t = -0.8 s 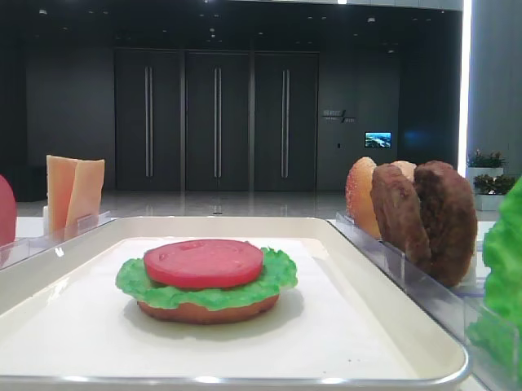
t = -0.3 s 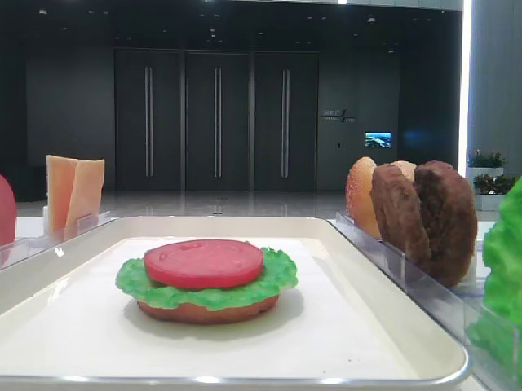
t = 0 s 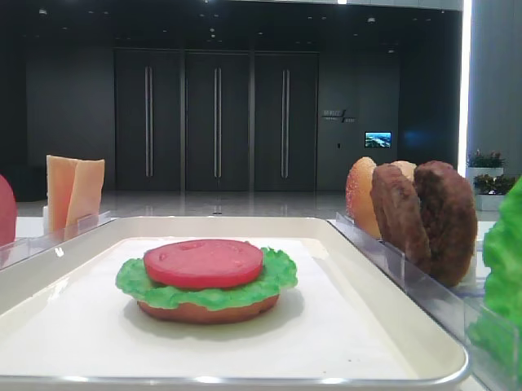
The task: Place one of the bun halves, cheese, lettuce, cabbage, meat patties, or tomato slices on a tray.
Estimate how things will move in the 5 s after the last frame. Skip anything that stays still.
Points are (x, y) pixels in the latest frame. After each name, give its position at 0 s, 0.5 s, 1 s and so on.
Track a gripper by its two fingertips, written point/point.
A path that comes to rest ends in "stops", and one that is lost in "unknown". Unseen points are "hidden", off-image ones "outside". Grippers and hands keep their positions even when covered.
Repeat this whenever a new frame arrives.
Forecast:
brown meat patty: (401, 220) (401, 220) (401, 220) (401, 220) (401, 220) (401, 220) (396, 195) (247, 129) (184, 147) (163, 184) (180, 199)
robot's right gripper: outside outside outside (477, 74)/outside (351, 143)/(401, 137) (359, 197)/(407, 188) (390, 196)/(404, 193) (251, 90)/(264, 95) (149, 128)/(162, 139) (168, 148)/(180, 158) (182, 168)/(194, 177)

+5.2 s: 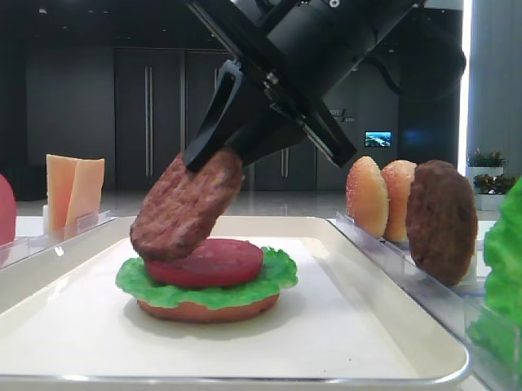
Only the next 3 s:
brown meat patty: (187, 205) (203, 232) (213, 248) stops
robot's right gripper: (189, 172)/(201, 181) (191, 174)/(216, 191) (238, 140)/(283, 159) (472, 136)/(517, 132) outside outside outside

